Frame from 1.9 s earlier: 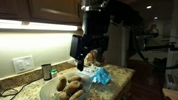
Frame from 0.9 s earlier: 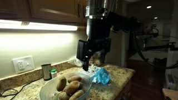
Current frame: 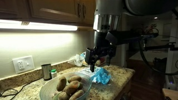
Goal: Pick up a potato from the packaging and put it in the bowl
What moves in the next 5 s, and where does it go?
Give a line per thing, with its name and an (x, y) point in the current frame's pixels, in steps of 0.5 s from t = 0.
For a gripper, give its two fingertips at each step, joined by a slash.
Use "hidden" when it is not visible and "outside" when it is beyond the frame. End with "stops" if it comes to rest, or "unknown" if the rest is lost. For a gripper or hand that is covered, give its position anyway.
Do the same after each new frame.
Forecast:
gripper: (106, 65)/(92, 70) (110, 67)/(97, 70) (113, 67)/(100, 67) (114, 65)/(100, 64) (114, 64)/(101, 61) (115, 63)/(103, 59) (115, 64)/(104, 60) (114, 66)/(102, 62) (114, 68)/(102, 64) (118, 68)/(106, 64) (119, 67)/(108, 64)

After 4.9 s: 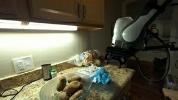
gripper: (119, 68)/(108, 65) (118, 66)/(108, 63) (115, 67)/(105, 64) (116, 68)/(105, 65) (116, 67)/(105, 66) (114, 69)/(104, 67) (114, 70)/(104, 68) (113, 74)/(103, 73) (112, 74)/(102, 74) stops

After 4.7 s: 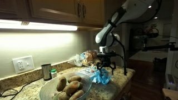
gripper: (113, 74)/(102, 75) (113, 74)/(102, 74) (113, 74)/(102, 75) (113, 74)/(103, 75) (114, 74)/(103, 75) (116, 74)/(105, 75) (117, 74)/(107, 76) (117, 74)/(107, 76) (116, 75)/(106, 77) (115, 76)/(105, 78) (114, 77)/(104, 79)

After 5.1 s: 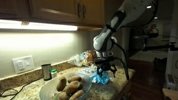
gripper: (114, 77)/(104, 79) (114, 77)/(104, 79) (111, 79)/(106, 80) (111, 79)/(106, 80) (111, 79)/(106, 80) (111, 77)/(106, 78) (110, 74)/(105, 75) (110, 75)/(104, 76) (112, 74)/(102, 76) (113, 74)/(103, 76) (113, 73)/(103, 75)

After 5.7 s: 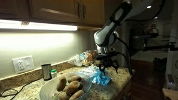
gripper: (117, 73)/(106, 76) (118, 72)/(107, 75) (118, 73)/(108, 76) (118, 75)/(107, 77) (117, 75)/(107, 78) (117, 77)/(107, 79) (115, 77)/(107, 80) (112, 78)/(109, 79) (113, 78)/(108, 79) (114, 77)/(106, 79) (112, 78)/(109, 79)

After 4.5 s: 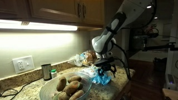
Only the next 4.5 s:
gripper: (115, 77)/(106, 79) (112, 78)/(109, 79) (111, 78)/(110, 78) (111, 78)/(110, 78) (110, 76)/(109, 76) (110, 76)/(108, 76) (111, 74)/(104, 76) (111, 75)/(101, 77) (111, 76)/(100, 79) (113, 78)/(102, 81)

